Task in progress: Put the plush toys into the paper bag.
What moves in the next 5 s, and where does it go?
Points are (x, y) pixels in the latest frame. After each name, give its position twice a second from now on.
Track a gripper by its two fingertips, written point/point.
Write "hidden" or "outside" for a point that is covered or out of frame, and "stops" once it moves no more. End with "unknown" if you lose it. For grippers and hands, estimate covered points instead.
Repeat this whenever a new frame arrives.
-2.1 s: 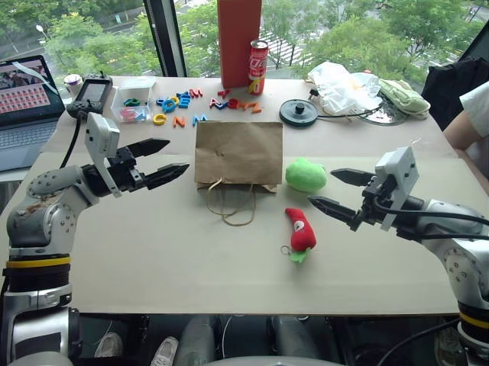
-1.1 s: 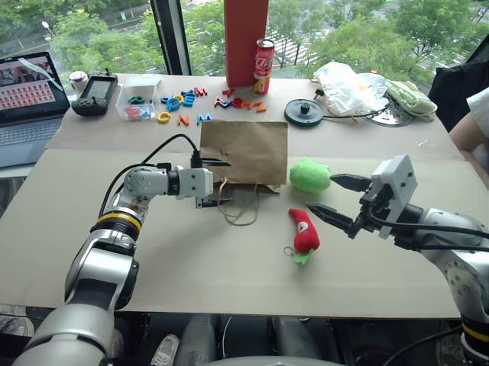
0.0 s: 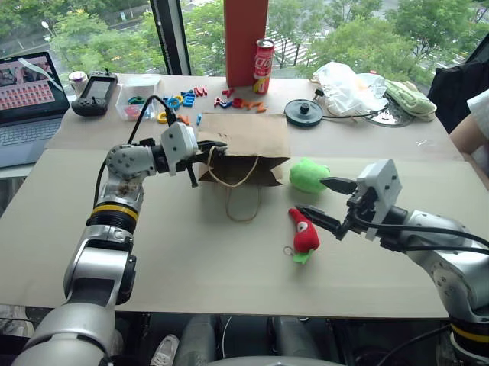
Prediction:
brown paper bag: (244, 150) (242, 150) (244, 152) (240, 151) (232, 148) (235, 150) (240, 154) (235, 153) (235, 151) (239, 151) (241, 150)
left gripper: (227, 144)/(227, 148) (229, 129)/(230, 132) (230, 117)/(231, 120) (227, 108)/(228, 111) (222, 106)/(222, 109) (223, 131)/(224, 134) (231, 139)/(231, 142) (224, 128)/(224, 131) (224, 120)/(225, 124) (227, 127)/(228, 130) (229, 129)/(229, 132)
right gripper: (295, 206)/(319, 181) (261, 191)/(278, 176) (250, 182)/(255, 178) (246, 186)/(250, 183) (248, 190)/(251, 187) (260, 199)/(264, 196) (247, 184)/(250, 181) (236, 191)/(240, 188) (236, 189)/(240, 186) (267, 180)/(273, 171) (298, 175)/(314, 156)

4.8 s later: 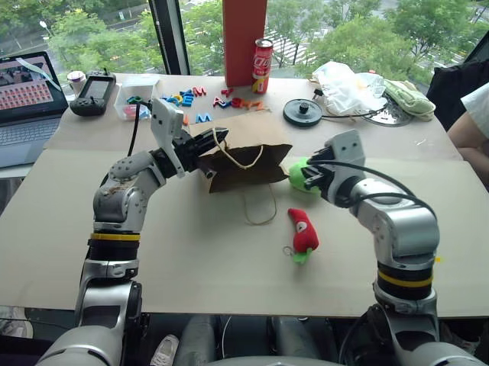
green plush toy: (308, 175) (308, 175) (307, 175) (311, 170) (319, 149) (296, 148) (272, 147) (253, 149) (248, 153) stops
left gripper: (228, 129)/(228, 132) (231, 128)/(231, 131) (230, 126)/(230, 129) (229, 125)/(230, 128) (230, 125)/(231, 128) (235, 126)/(236, 129) (240, 126)/(241, 129) (242, 128)/(243, 131) (240, 131)/(240, 134) stops
right gripper: (302, 174)/(313, 156) (293, 176)/(315, 156) (298, 177)/(311, 161) (305, 173)/(314, 160) (317, 155)/(327, 142) (293, 154)/(303, 141) (269, 152)/(279, 139) (254, 150)/(267, 133) (278, 176)/(299, 155) (294, 225)/(314, 205) (296, 240)/(309, 225)

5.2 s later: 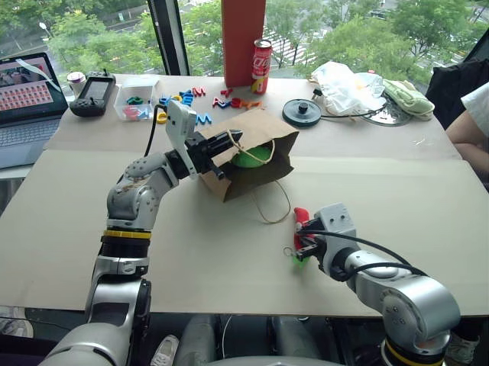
red chili plush toy: (303, 236) (297, 195) (254, 173) hidden hidden hidden hidden (228, 158) hidden hidden hidden
left gripper: (242, 131)/(242, 134) (241, 129)/(242, 132) (245, 128)/(246, 131) (243, 128)/(244, 131) (245, 129)/(245, 132) (244, 129)/(244, 132) (243, 127)/(243, 130) (240, 124)/(241, 127) (226, 122)/(231, 125) (212, 128)/(223, 132) (198, 135)/(215, 139)
right gripper: (298, 236)/(306, 226) (296, 201)/(307, 188) (249, 172)/(258, 160) (227, 161)/(236, 150) (236, 180)/(258, 160) (250, 201)/(265, 180) (257, 195)/(264, 182) (266, 178)/(269, 175) (269, 163)/(280, 154) (268, 153)/(289, 137) (268, 143)/(299, 120)

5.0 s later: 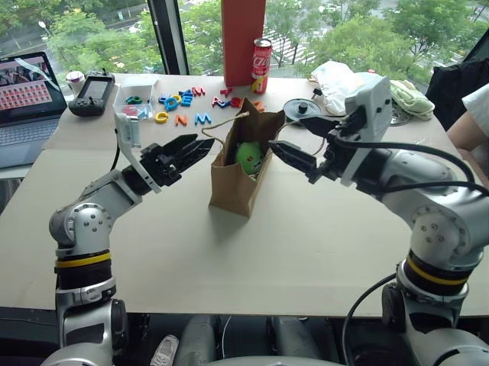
brown paper bag: (245, 162) (245, 162) (244, 162) (242, 161) (243, 159) (246, 158) (249, 158) (248, 159) (246, 175) (248, 201) (256, 213)
left gripper: (198, 135)/(215, 139) (202, 164)/(219, 178) (211, 177)/(230, 198) (221, 177)/(242, 199) (227, 172)/(250, 192) (232, 174)/(255, 192) (235, 174)/(251, 186) (235, 175)/(239, 178) (225, 185)/(229, 189) (214, 204)/(216, 208) (220, 207)/(223, 222)
right gripper: (268, 143)/(299, 120) (274, 166)/(284, 156) (263, 176)/(266, 173) (246, 170)/(249, 167) (244, 169)/(247, 166) (242, 169)/(245, 166) (242, 170)/(245, 167) (264, 174)/(267, 170) (303, 165)/(306, 162) (345, 147)/(346, 145) (344, 173)/(346, 171)

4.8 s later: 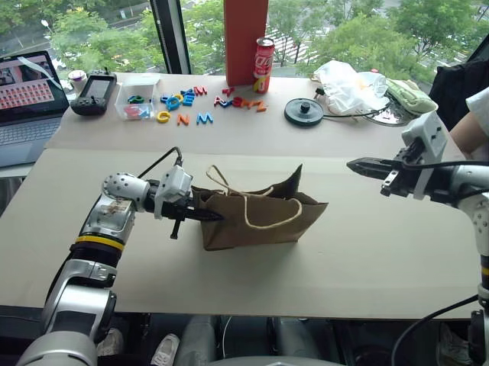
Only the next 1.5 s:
left gripper: (222, 213)/(225, 218) (215, 196)/(220, 228) (199, 186)/(199, 222) (189, 180)/(184, 210)
right gripper: (347, 165)/(348, 162) (341, 185)/(342, 183) (338, 192)/(339, 190) (335, 186)/(337, 184)

